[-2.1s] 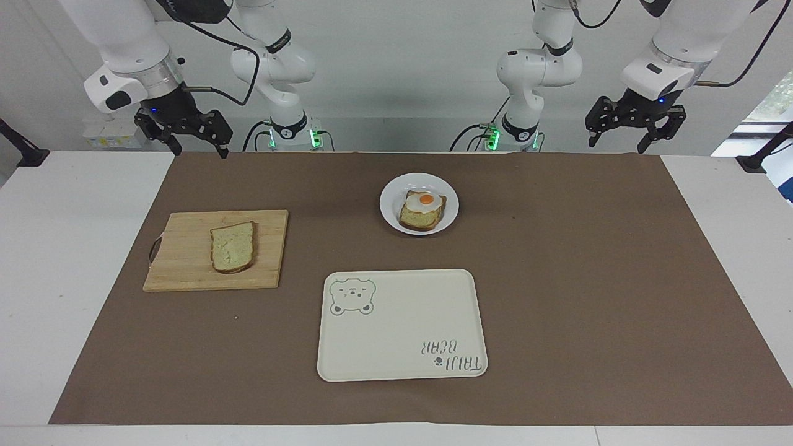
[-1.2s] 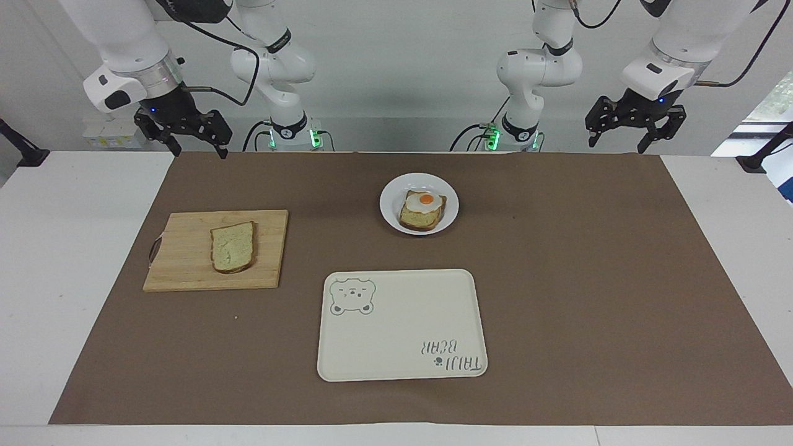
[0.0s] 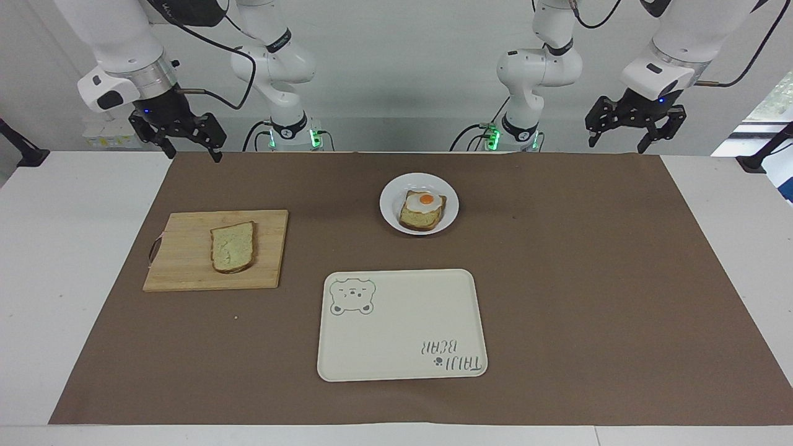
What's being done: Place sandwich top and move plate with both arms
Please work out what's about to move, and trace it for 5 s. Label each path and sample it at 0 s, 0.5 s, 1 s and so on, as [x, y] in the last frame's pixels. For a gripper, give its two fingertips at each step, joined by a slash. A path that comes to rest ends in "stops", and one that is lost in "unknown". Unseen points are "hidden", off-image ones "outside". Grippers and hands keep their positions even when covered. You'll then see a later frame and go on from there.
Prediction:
robot's right gripper: [174, 155]/[217, 159] [173, 155]/[216, 159] [174, 155]/[216, 159] [171, 158]/[212, 162] [175, 163]/[216, 167] [181, 164]/[221, 168] [183, 165]/[222, 168] [187, 173]/[225, 177] [184, 207]/[220, 207] [187, 228]/[222, 226] [202, 233]/[226, 231]

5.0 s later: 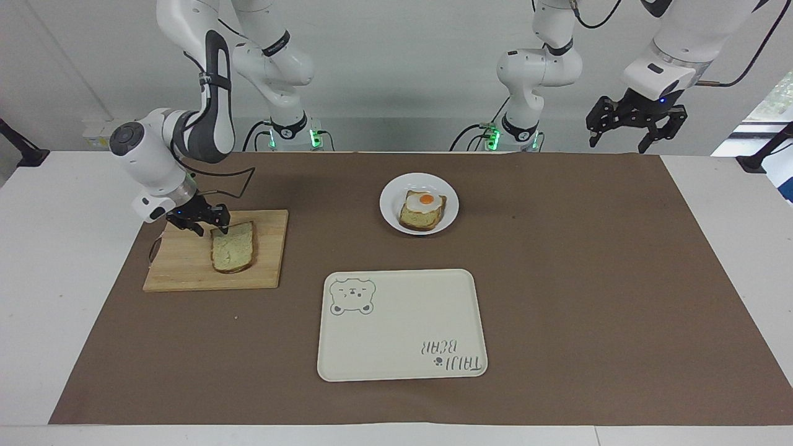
plain bread slice: [233, 247] [232, 247] [231, 247] [240, 244] [255, 238] [303, 237] [381, 232] [423, 219] [428, 212] stops
robot's left gripper: [595, 144]/[640, 149] [595, 144]/[640, 149] [595, 144]/[640, 149] [595, 144]/[640, 149] [595, 144]/[640, 149] [595, 144]/[640, 149] [595, 144]/[640, 149] [596, 144]/[641, 149] [596, 144]/[641, 149] [574, 148]/[615, 159] [518, 168]/[548, 186]
robot's right gripper: [202, 234]/[225, 232] [203, 241]/[220, 240] [213, 240]/[217, 239] [208, 232]/[211, 232] [228, 225]/[231, 225] [280, 225]/[283, 224] [362, 221]/[364, 221] [406, 205]/[409, 205] [403, 197]/[416, 195] [362, 183]/[394, 179] [308, 184]/[344, 180]

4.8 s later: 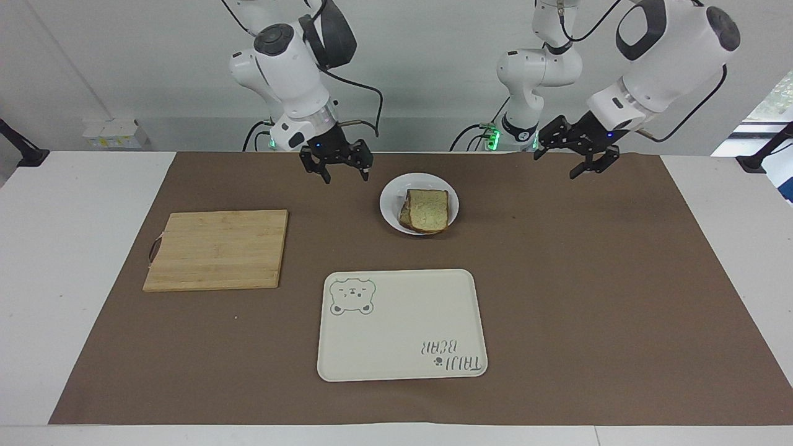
plain bread slice: [428, 211] [428, 211] [428, 211] [428, 211] [430, 211] [438, 213] [448, 231] [444, 277] [427, 315] [417, 321] [410, 320]
white round plate: [419, 203] [419, 203] [419, 203] [419, 203] [420, 204] [427, 205] [434, 222] [426, 269] [409, 306] [402, 312] [396, 312]
toast with fried egg: [423, 211] [423, 211] [423, 211] [423, 211] [424, 211] [432, 213] [439, 231] [432, 278] [415, 315] [408, 321] [403, 321]
robot's left gripper: [537, 158]/[570, 175] [493, 184]/[517, 204] [464, 200]/[482, 218] [450, 207]/[463, 221] [451, 215]/[453, 218] [451, 213]/[452, 214] [474, 221]/[474, 222] [471, 273]/[471, 274] [451, 306]/[452, 306] [444, 309]/[445, 310] [438, 310]/[439, 311]
robot's right gripper: [330, 182]/[365, 179] [255, 192]/[294, 187] [184, 174]/[228, 172] [180, 160]/[224, 161] stops

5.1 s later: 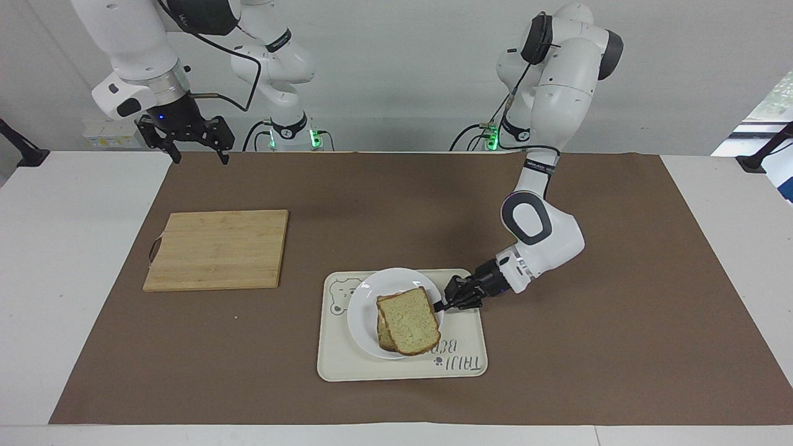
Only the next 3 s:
robot's left gripper: [437, 310]/[438, 311] [439, 310]/[448, 317] [474, 313]/[500, 327] [538, 262]/[577, 278] [629, 193]/[678, 202] [639, 150]/[689, 158] [643, 142]/[693, 150]

